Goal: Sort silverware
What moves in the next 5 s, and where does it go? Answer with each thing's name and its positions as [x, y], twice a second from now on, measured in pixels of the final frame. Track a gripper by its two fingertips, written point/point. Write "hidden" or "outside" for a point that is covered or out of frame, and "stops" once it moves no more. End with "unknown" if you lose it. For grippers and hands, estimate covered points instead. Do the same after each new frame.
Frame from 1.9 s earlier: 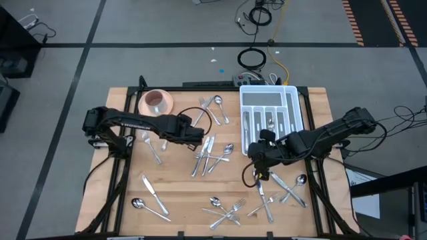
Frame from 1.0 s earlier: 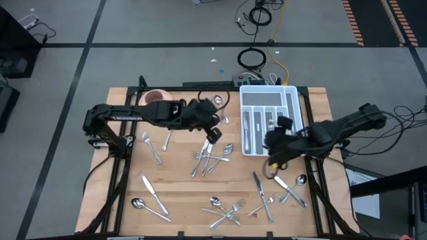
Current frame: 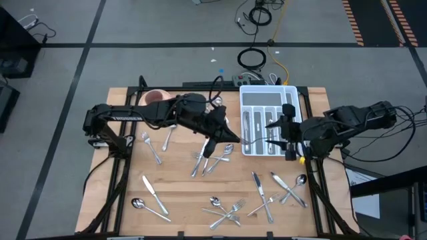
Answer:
silver fork: [252, 141] hidden hidden hidden hidden hidden [259, 132] stops
robot's left gripper: [240, 140]/[240, 140] [241, 140]/[241, 140] [240, 133]/[240, 134] [218, 107]/[221, 110] [212, 113]/[214, 117] [210, 117]/[212, 120] [210, 117]/[212, 120] [210, 117]/[212, 120] [210, 117]/[212, 121] [197, 96]/[200, 99] [191, 95]/[194, 97]
robot's right gripper: [266, 140]/[266, 128] [267, 140]/[266, 131] [266, 127]/[266, 127] [284, 118]/[284, 118] [279, 136]/[279, 136] [274, 132]/[274, 132] [273, 129]/[273, 129] [265, 135]/[268, 131] [254, 134]/[258, 128] [262, 128]/[265, 121] [291, 119]/[295, 113]

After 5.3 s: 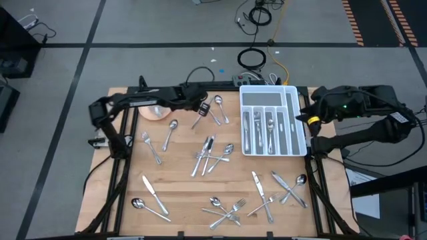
silver table knife: [203, 112] [203, 112] [203, 112] [203, 112] [203, 112] [205, 113] [215, 111] [244, 107] [243, 105] [247, 113] [248, 120]
robot's left gripper: [195, 103]/[198, 104] [200, 110]/[203, 112] [199, 113]/[203, 116] [200, 109]/[204, 112] [201, 118]/[202, 118] [203, 116]/[204, 116] [211, 114]/[212, 115] [244, 108]/[245, 108] [244, 104]/[245, 104] [247, 116]/[248, 116] [249, 122]/[250, 122]
robot's right gripper: [296, 118]/[300, 112] [299, 120]/[302, 113] [299, 120]/[303, 113] [298, 121]/[303, 112] [298, 121]/[303, 112] [299, 120]/[304, 112] [306, 119]/[310, 110] [318, 113]/[322, 105] stops

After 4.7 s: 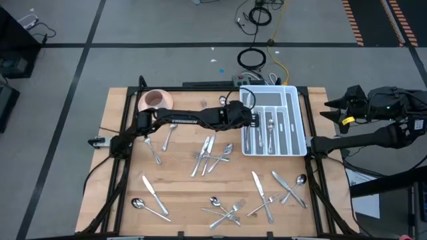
silver table knife: [248, 116] [248, 123] [248, 127] [248, 129] stops
robot's left gripper: [248, 117]/[250, 117] [249, 125]/[250, 125] [247, 129]/[248, 129] [246, 131]/[248, 131] [250, 130]/[254, 130] [247, 94]/[251, 99] [222, 87]/[223, 92] [205, 137]/[206, 141] [196, 155]/[201, 158] [194, 162]/[199, 164] [195, 157]/[200, 159]
robot's right gripper: [319, 113]/[323, 105] [319, 113]/[323, 104] [319, 114]/[323, 104] [319, 114]/[323, 104] [319, 114]/[323, 104] [319, 113]/[323, 104] [318, 108]/[323, 100] stops

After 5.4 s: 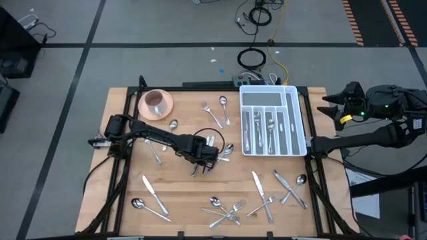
silver table knife: [201, 157] [201, 157] [203, 158] [208, 156] [219, 147] [232, 135] [245, 123] [250, 121] [248, 125] stops
robot's left gripper: [196, 158]/[201, 160] [196, 165]/[200, 166] [199, 166]/[200, 166] [203, 164]/[204, 164] [219, 143]/[221, 144] [239, 117]/[240, 117] [249, 119]/[250, 119] [251, 127]/[252, 127] [249, 132]/[250, 132] stops

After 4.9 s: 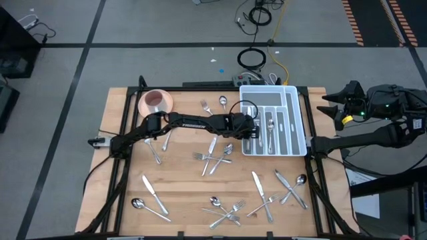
robot's left gripper: [248, 134]/[249, 134] [248, 135]/[253, 135] [265, 130]/[268, 132] [210, 167]/[210, 173] [188, 189]/[192, 194] [168, 206]/[174, 207] [155, 201]/[155, 207] [148, 206]/[146, 212] [147, 205]/[145, 210] [145, 203]/[143, 209] [141, 209]/[141, 209]
robot's right gripper: [316, 108]/[320, 98] [316, 108]/[320, 98] [316, 108]/[321, 98] [316, 108]/[321, 98] [316, 108]/[320, 98] [314, 104]/[319, 95] [314, 103]/[318, 95] [314, 103]/[318, 96] [312, 103]/[316, 96] [306, 104]/[311, 97] [304, 104]/[310, 97]

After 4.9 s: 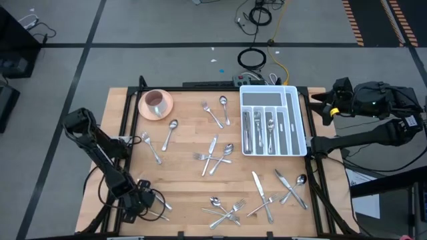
large silver spoon: [148, 211] [149, 205] [173, 175] [219, 128] [249, 126] [264, 136] [265, 140] [266, 136] [268, 129] [272, 124] [279, 129]
robot's left gripper: [141, 207]/[141, 208] [151, 202]/[151, 202] [182, 158]/[182, 158] [215, 116]/[215, 116] [247, 123]/[247, 123] [264, 132]/[264, 132] [264, 134]/[264, 134] [264, 137]/[264, 137] [261, 134]/[261, 136] [247, 119]/[248, 123] [244, 120]/[246, 125]
robot's right gripper: [304, 104]/[310, 97] [304, 104]/[310, 97] [305, 102]/[311, 94] [301, 104]/[307, 96] [284, 109]/[291, 103] [263, 113]/[266, 106] [256, 127]/[255, 123] [252, 128]/[251, 127] [252, 121]/[252, 121] [269, 105]/[269, 105] [271, 113]/[271, 113]

